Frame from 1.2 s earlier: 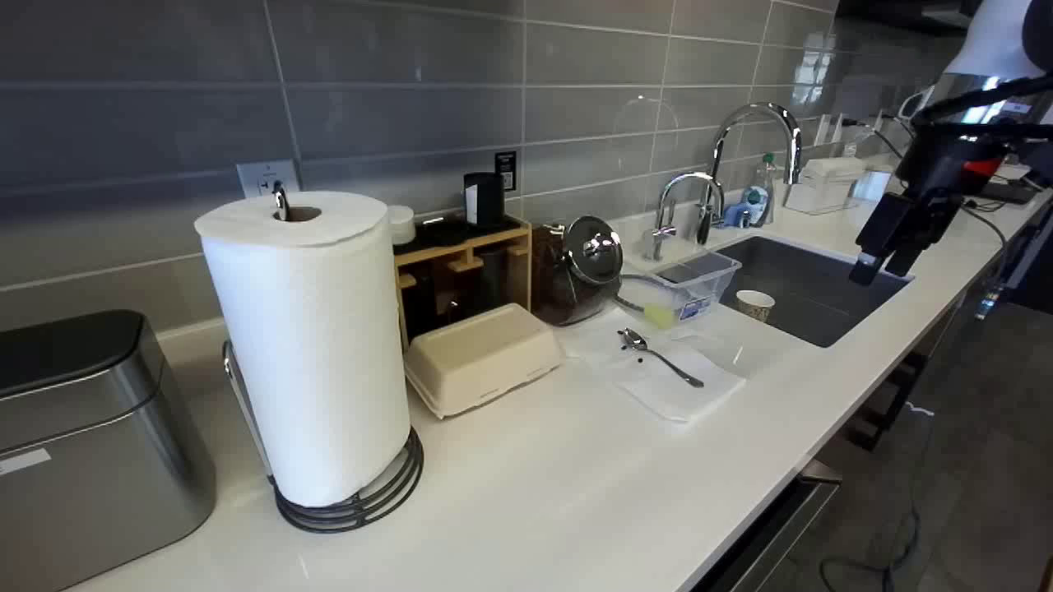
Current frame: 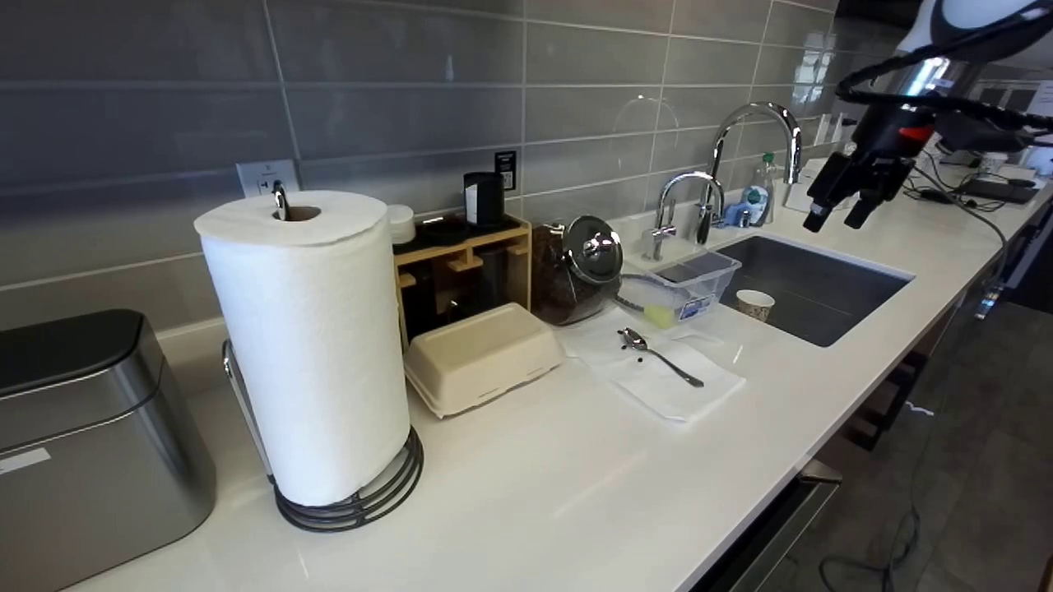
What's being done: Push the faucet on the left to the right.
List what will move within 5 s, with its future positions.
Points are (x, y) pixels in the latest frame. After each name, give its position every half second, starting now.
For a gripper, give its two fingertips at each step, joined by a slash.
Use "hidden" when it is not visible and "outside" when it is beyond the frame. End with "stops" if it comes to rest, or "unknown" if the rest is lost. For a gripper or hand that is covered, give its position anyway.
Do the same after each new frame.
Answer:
black robot gripper: (811, 229)/(852, 225) (787, 183)/(834, 187) (776, 167)/(827, 175) (765, 160)/(812, 169) (769, 150)/(805, 158) (784, 134)/(814, 142) (782, 143)/(810, 154) (778, 139)/(802, 150) (774, 137)/(795, 146) (778, 116)/(801, 124) (794, 95)/(823, 102)

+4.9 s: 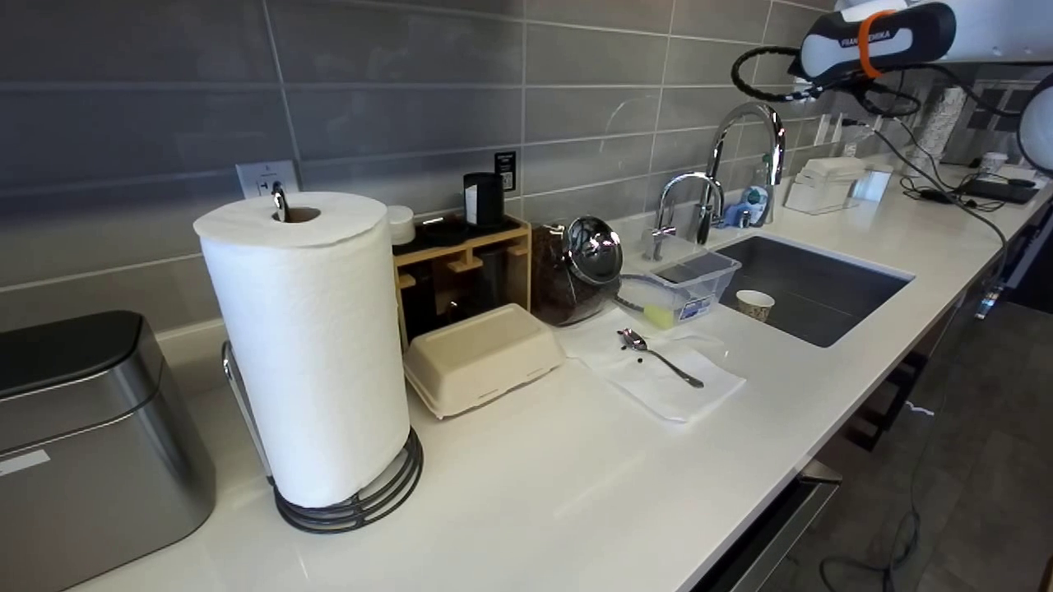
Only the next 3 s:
black robot gripper: (788, 94)/(814, 100) (811, 100)/(848, 108) (835, 143)/(884, 140) (843, 177)/(905, 169) (848, 188)/(911, 181) (840, 176)/(901, 172) (834, 168)/(893, 166)

